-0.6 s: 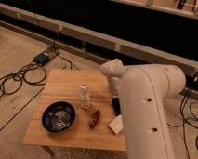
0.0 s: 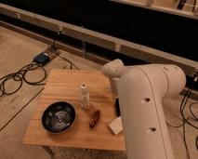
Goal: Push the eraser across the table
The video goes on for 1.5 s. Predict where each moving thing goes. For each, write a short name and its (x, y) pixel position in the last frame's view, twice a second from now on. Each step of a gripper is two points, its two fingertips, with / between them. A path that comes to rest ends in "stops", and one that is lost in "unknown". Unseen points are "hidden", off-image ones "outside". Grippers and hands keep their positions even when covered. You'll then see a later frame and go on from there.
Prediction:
robot's right gripper: (114, 105)/(129, 106) (117, 106)/(132, 108) (123, 107)/(138, 111) (126, 109)/(142, 113)

